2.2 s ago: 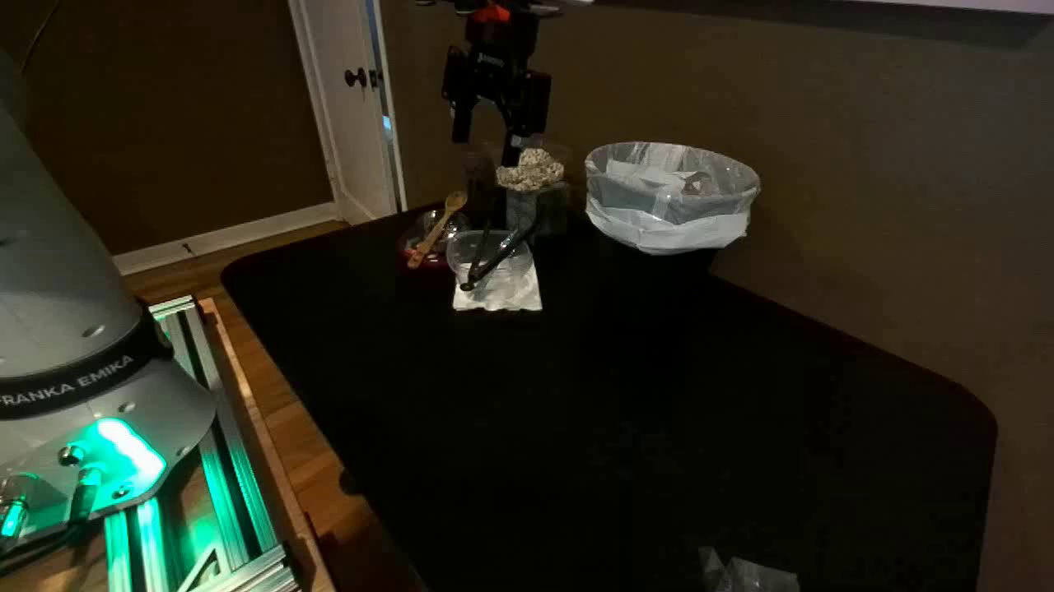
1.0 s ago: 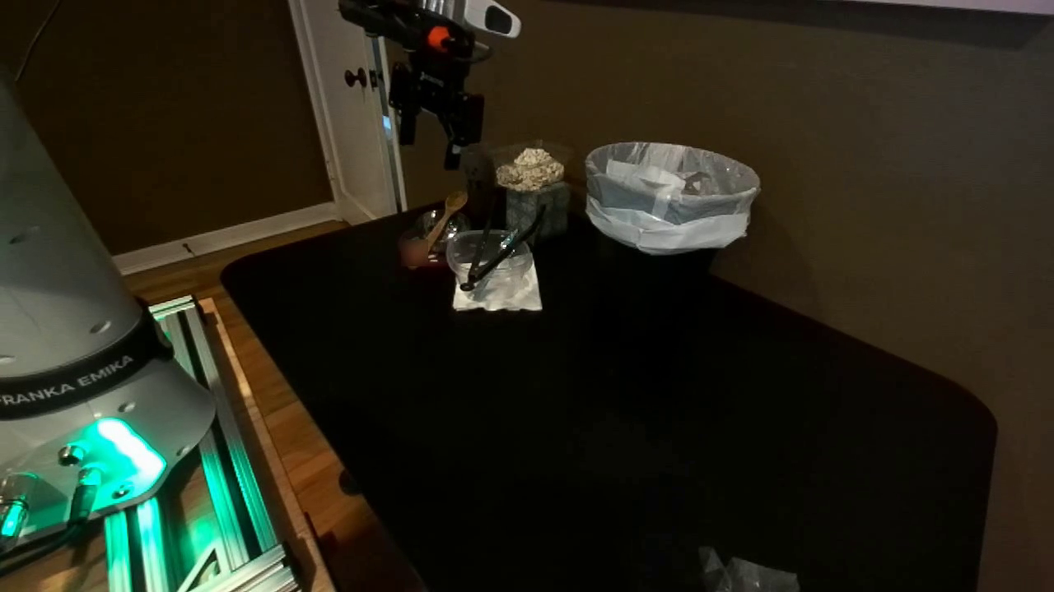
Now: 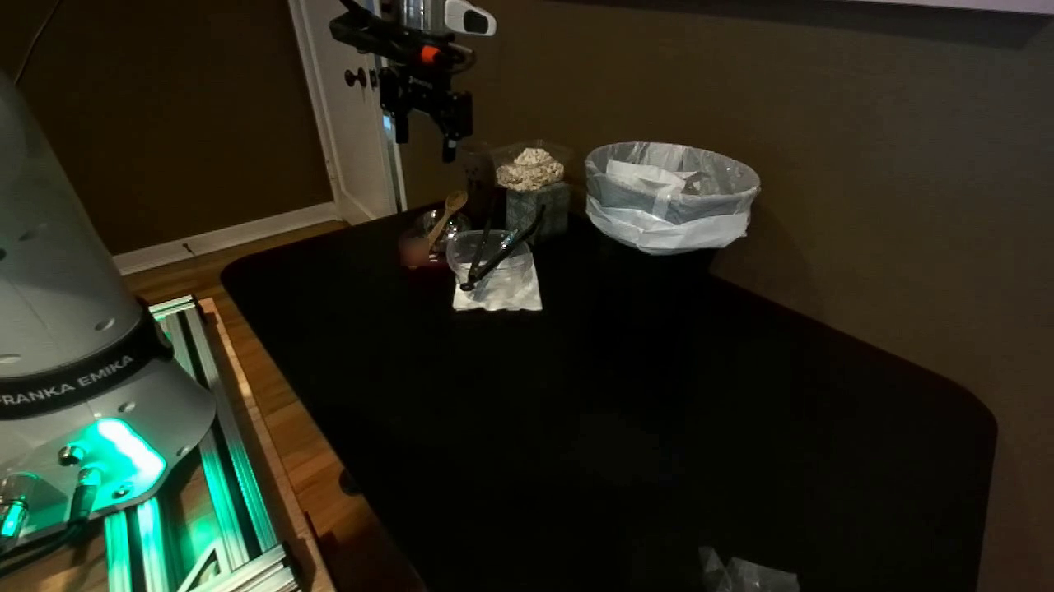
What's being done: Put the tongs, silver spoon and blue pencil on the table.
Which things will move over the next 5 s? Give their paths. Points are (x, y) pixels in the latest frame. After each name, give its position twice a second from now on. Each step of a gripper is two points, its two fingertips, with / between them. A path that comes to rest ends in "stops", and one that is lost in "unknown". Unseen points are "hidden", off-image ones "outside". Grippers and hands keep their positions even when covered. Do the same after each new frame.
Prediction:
gripper: (449, 161)/(406, 144) (447, 166)/(405, 149) (447, 166)/(404, 149) (447, 166)/(404, 149) (464, 159)/(422, 144) (478, 174)/(437, 163) (474, 210)/(432, 200) (471, 218)/(429, 206) (476, 222)/(434, 214) (496, 234)/(453, 231) (503, 239)/(461, 236)

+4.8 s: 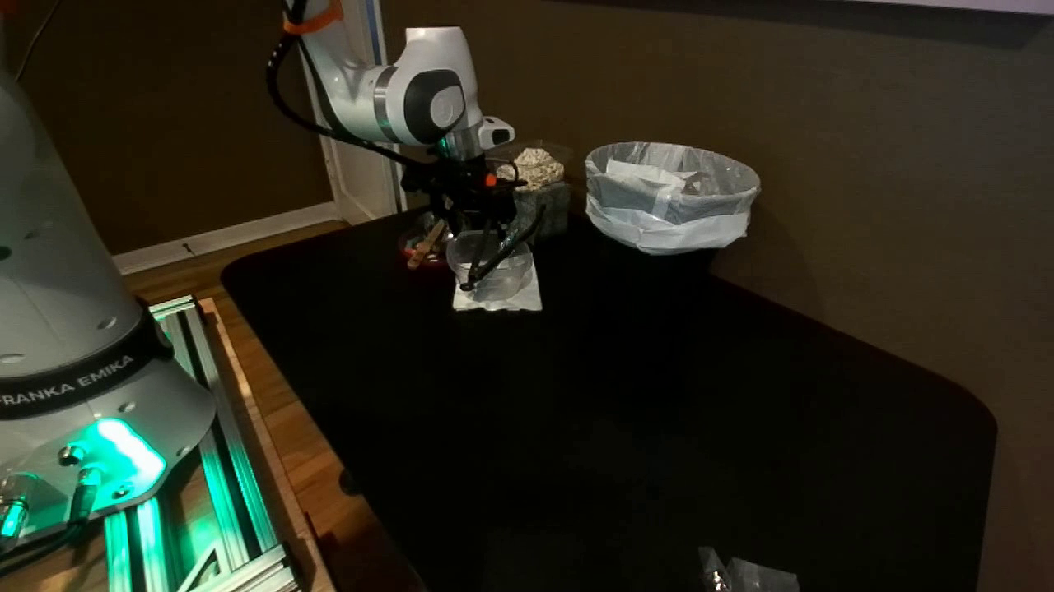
black and silver tongs: (497, 248) (497, 248) (497, 248) (498, 249) (498, 241) (495, 226) (488, 228) (471, 247) (476, 279) (486, 290) (507, 328)
gripper: (501, 237)/(459, 234) (510, 239)/(468, 237) (517, 247)/(474, 246) (515, 256)/(483, 256) (508, 250)/(499, 250) (513, 235)/(504, 235) (510, 250)/(501, 250) (486, 267)/(477, 266) (493, 297)/(485, 294) (498, 314)/(493, 310) (534, 353)/(531, 348)

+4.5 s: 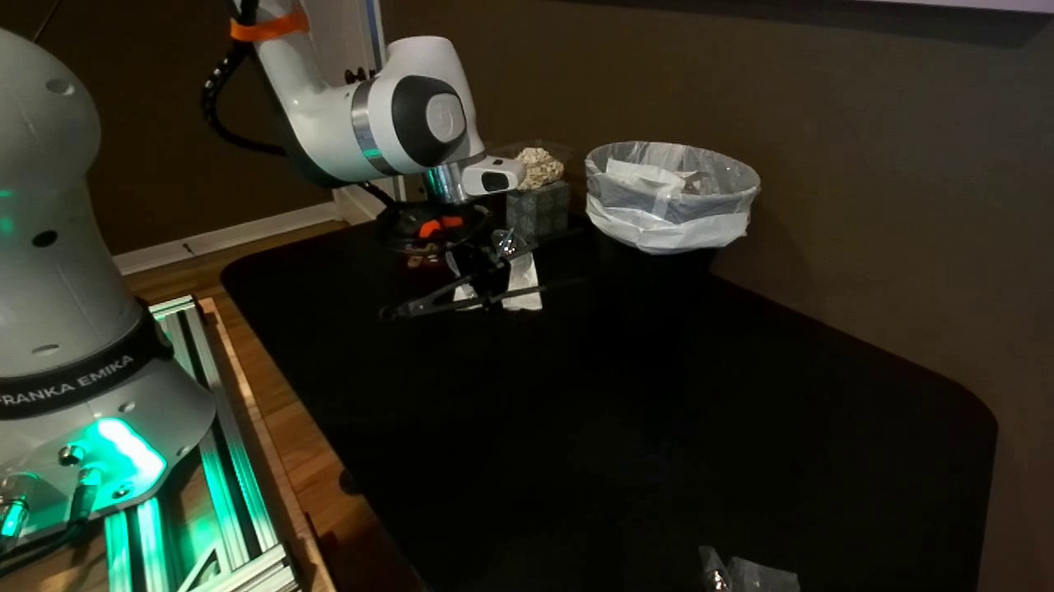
black and silver tongs: (484, 288) (506, 326) (527, 364) (546, 399) (536, 385) (529, 376) stops
gripper: (496, 311)/(491, 307) (533, 350)/(530, 345) (530, 395)/(529, 389) (542, 416)/(538, 398) (555, 367)/(539, 336) (532, 277)/(501, 257) (485, 231)/(445, 219) (490, 228)/(447, 220) (497, 243)/(456, 233) (505, 255)/(470, 245) (507, 269)/(482, 260)

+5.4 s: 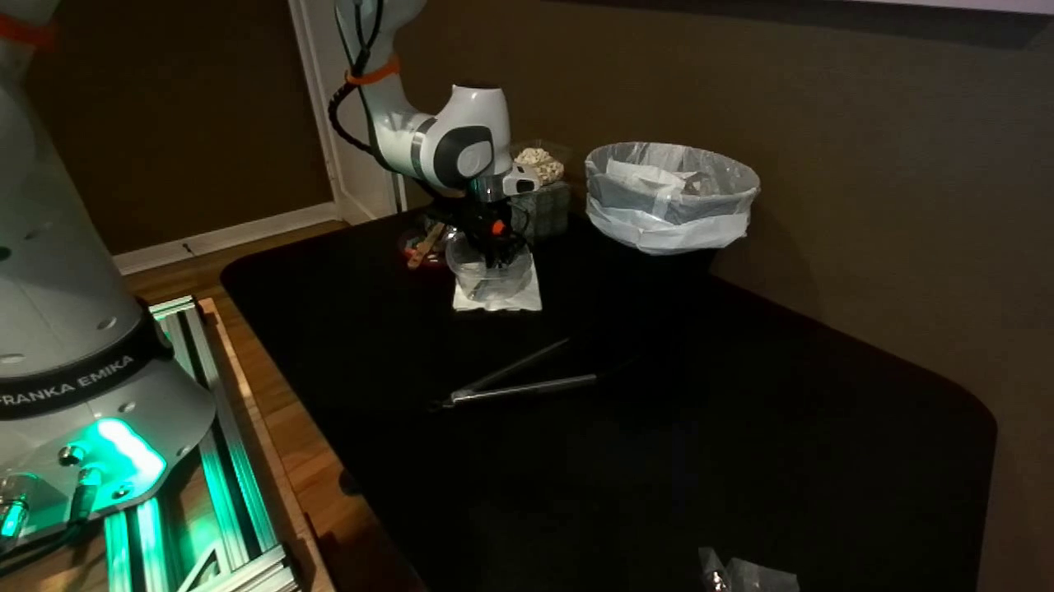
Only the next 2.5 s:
blue-handled silver spoon: (494, 266) (500, 264) (497, 227) (503, 202) (469, 257) (462, 312)
gripper: (504, 273)/(491, 268) (508, 268)/(505, 267) (503, 226)/(499, 224) (514, 200)/(509, 199) (481, 261)/(477, 259) (469, 319)/(466, 316)

